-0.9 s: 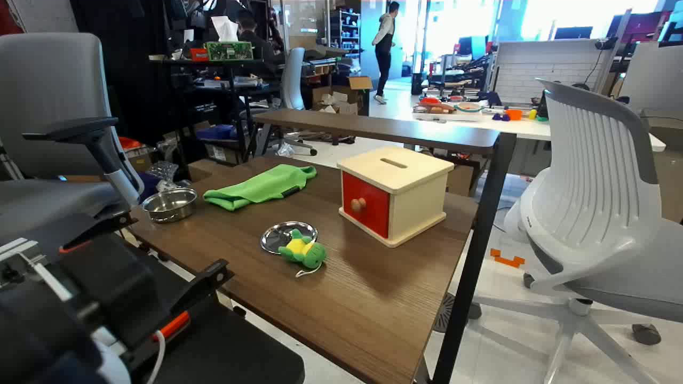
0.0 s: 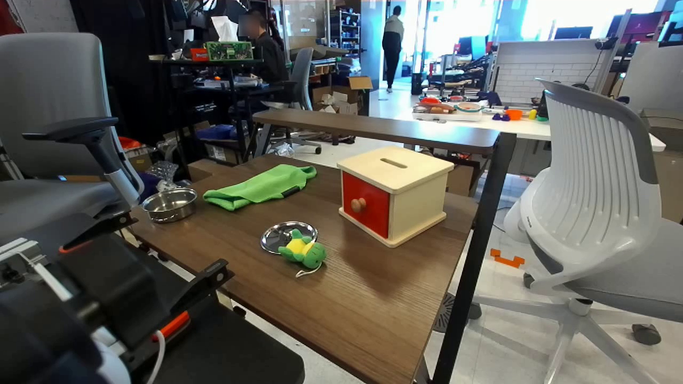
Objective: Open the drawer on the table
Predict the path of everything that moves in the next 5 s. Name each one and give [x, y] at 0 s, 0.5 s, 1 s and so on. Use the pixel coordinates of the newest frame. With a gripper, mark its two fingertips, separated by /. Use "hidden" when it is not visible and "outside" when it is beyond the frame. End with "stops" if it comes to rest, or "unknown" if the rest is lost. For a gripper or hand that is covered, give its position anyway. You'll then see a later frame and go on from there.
gripper: [181, 19]/[141, 17] [209, 48]/[173, 44] [247, 86]/[213, 78] [276, 124]/[245, 110] [309, 168]/[280, 147] [354, 207]/[325, 184] [367, 230]/[337, 208] [367, 219]/[339, 202] [364, 211]/[353, 206] stops

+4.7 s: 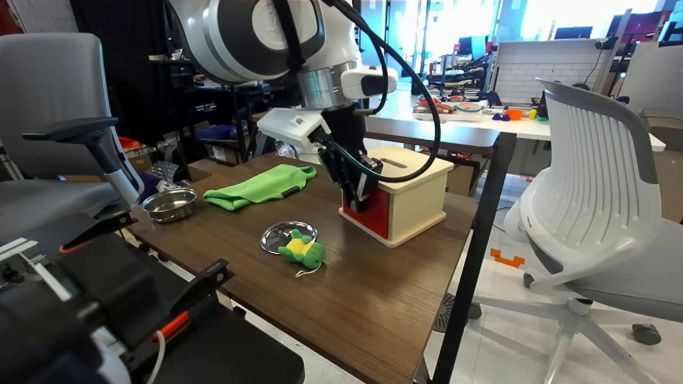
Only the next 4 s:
wooden drawer with red front: [375, 202] [370, 204] [366, 207] [359, 210] [354, 212] [349, 213] stops
gripper: [362, 211]/[353, 207] [357, 214]/[347, 210] [349, 218]/[339, 214] [340, 221]/[330, 216] [332, 225]/[323, 219] [326, 228]/[317, 222] [304, 245]/[289, 233] [296, 250]/[268, 226] [285, 223]/[257, 197]

